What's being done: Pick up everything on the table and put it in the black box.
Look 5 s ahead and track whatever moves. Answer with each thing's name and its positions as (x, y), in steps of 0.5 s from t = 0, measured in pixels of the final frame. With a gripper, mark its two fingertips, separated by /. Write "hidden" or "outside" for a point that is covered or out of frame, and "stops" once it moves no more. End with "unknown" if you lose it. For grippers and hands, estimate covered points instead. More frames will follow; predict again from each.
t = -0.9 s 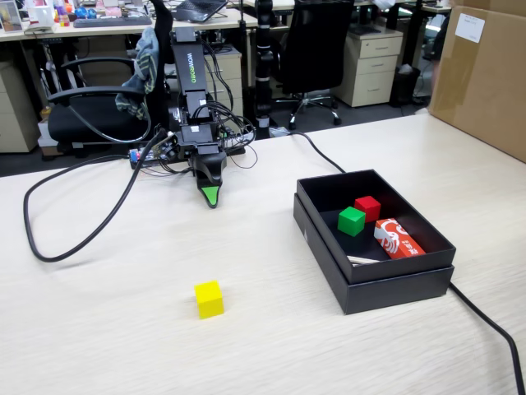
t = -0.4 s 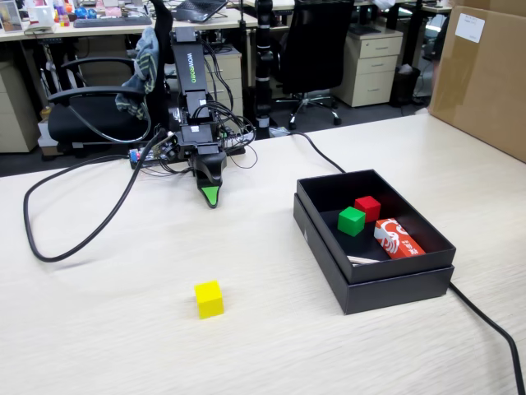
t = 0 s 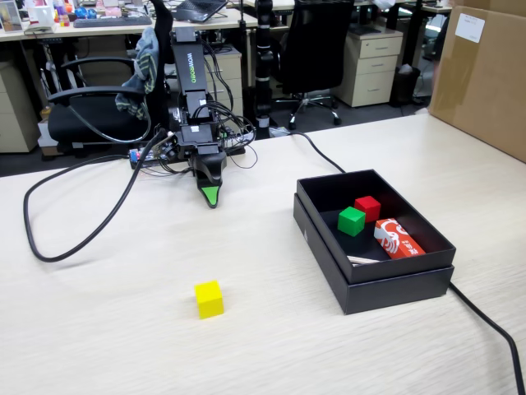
yellow cube: (209, 300) (209, 300) (209, 300) (209, 300) (209, 300) (209, 300) (209, 300) (209, 295) (216, 272) (266, 212) (334, 174)
black robot gripper: (213, 207)/(213, 182) (213, 207)/(213, 182) (213, 207)/(213, 182) (210, 206)/(214, 188) (207, 192)/(210, 183) (207, 229)/(209, 231) (207, 267)/(207, 280) (207, 289)/(206, 307) (214, 274)/(215, 288) (261, 218)/(272, 223) (327, 182)/(348, 179)

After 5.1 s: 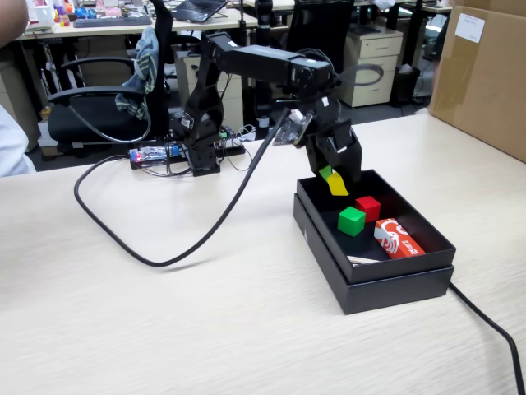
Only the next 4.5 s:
yellow cube: (339, 183) (330, 209) (332, 215) (334, 221) stops
green cube: (351, 221) (355, 221) (359, 221) stops
black robot gripper: (332, 189)/(353, 186) (323, 214)/(343, 218) (323, 215)/(349, 218) (324, 216)/(356, 219) (295, 174)/(327, 165) (221, 195)/(232, 185) (217, 205)/(224, 187) (215, 207)/(221, 185) (214, 207)/(219, 183) (214, 207)/(218, 182)

